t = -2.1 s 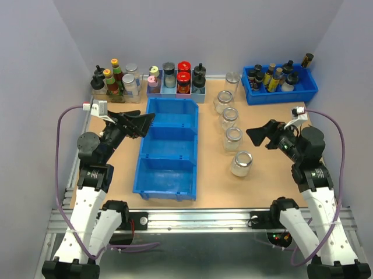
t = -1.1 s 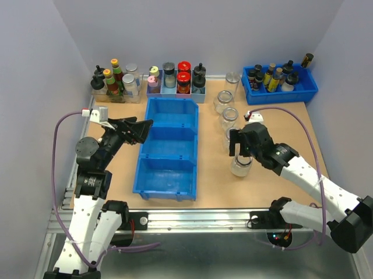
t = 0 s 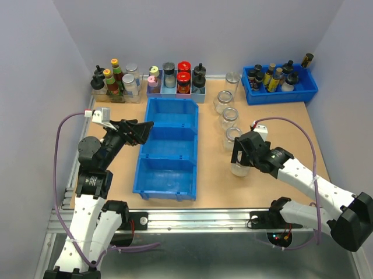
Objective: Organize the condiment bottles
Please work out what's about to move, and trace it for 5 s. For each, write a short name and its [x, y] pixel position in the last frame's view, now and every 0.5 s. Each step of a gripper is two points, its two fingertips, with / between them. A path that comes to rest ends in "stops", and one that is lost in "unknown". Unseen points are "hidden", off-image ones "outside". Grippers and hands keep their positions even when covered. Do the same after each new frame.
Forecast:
round glass jar with white powder: [241, 164] [241, 164] [234, 163] [208, 163] [179, 170] [161, 176] [155, 177] stops
robot's left gripper: [137, 120]/[152, 121] [137, 121]/[153, 123] [134, 122]/[150, 122] [118, 125]/[135, 120] [112, 128]/[129, 121] [108, 130]/[125, 122] [106, 130]/[123, 122] [107, 130]/[123, 122] [110, 128]/[126, 121] [116, 126]/[132, 120] [116, 126]/[132, 120]
robot's right gripper: [234, 156]/[254, 159] [236, 157]/[252, 160] [232, 159]/[248, 159] [207, 153]/[219, 149] [176, 171]/[187, 162] [152, 173]/[167, 166] [146, 170]/[162, 166] [141, 171]/[161, 165] [192, 142]/[213, 142] [229, 130]/[250, 132] [225, 134]/[244, 134]

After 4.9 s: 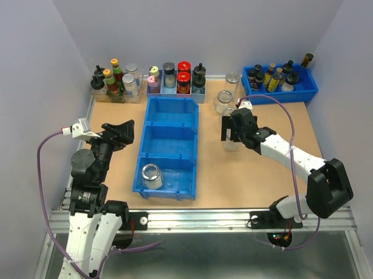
round glass jar with white powder: [152, 176] [152, 176] [152, 176] [152, 176] [152, 176] [149, 175] [146, 174] [145, 174] [145, 174] [146, 174] [167, 187]
round glass jar with silver lid: [233, 139] [231, 139] [223, 135] [199, 168] [184, 174] [176, 175] [170, 176] [168, 176] [168, 176] [170, 176] [190, 180]
robot's right gripper: [224, 133]/[244, 133] [227, 133]/[242, 133] [223, 131]/[236, 130] [199, 164]/[208, 160] [178, 169]/[190, 164] [163, 169]/[179, 166] [159, 168]/[180, 166] [173, 153]/[194, 152] [187, 147]/[206, 147] [190, 150]/[196, 150] [193, 148]/[196, 148]

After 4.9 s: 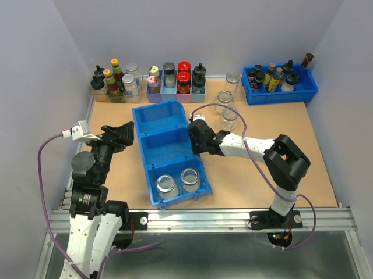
round glass jar with white powder: [167, 187] [167, 187] [160, 179] stops
round glass jar with silver lid: [229, 119] [229, 119] [229, 119] [229, 119] [229, 119] [229, 119] [230, 117] [232, 130] [230, 136] stops
robot's right gripper: [193, 148]/[196, 147] [193, 148]/[196, 148] [194, 147]/[197, 147] [187, 145]/[204, 145] [210, 118]/[229, 119] [224, 114]/[243, 115] [225, 112]/[239, 112] [226, 127]/[240, 123] [224, 134]/[237, 128] [222, 134]/[239, 127] [221, 129]/[240, 130]

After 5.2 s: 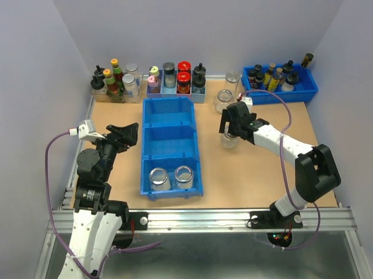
round glass jar with silver lid: [230, 137] [230, 137] [230, 138] [224, 133] [210, 121] [184, 132] [170, 140] [163, 142] stops
robot's right gripper: [224, 128]/[243, 131] [224, 131]/[242, 134] [220, 135]/[239, 134] [222, 135]/[238, 135] [205, 121]/[221, 119] [173, 133]/[188, 129] [161, 136]/[177, 133] [153, 144]/[170, 140] [153, 142]/[170, 138] [153, 144]/[172, 139] [151, 138]/[170, 132]

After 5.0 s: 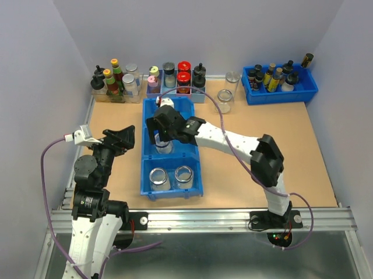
round glass jar with silver lid: [223, 102] [223, 102] hidden [223, 102] [223, 102] [223, 103] [221, 115] [204, 132] [192, 137] [184, 142] [181, 144]
robot's right gripper: [151, 138]/[170, 132] [192, 111]/[213, 109] [217, 104]/[235, 103] [217, 101]/[235, 101] [217, 96]/[233, 96] [218, 98]/[232, 97] [216, 112]/[227, 103] [200, 138]/[204, 123] [189, 141]/[191, 127] [181, 147]/[181, 133] [178, 150]/[178, 136]

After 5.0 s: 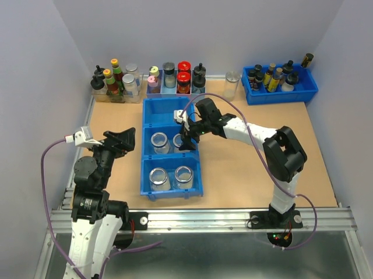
tall slim glass jar: [231, 86] [231, 86] [231, 86] [231, 86] [231, 86] [231, 86] [230, 85] [223, 77] [192, 94] [165, 109] [159, 110]
robot's right gripper: [178, 150]/[178, 136] [177, 150]/[178, 133] [178, 139]/[183, 120] [212, 98]/[232, 94] [223, 82]/[241, 83] [226, 75]/[243, 77] [225, 80]/[239, 80] [217, 68]/[231, 66] [171, 101]/[183, 95] [156, 105]/[167, 97] [148, 115]/[157, 105]

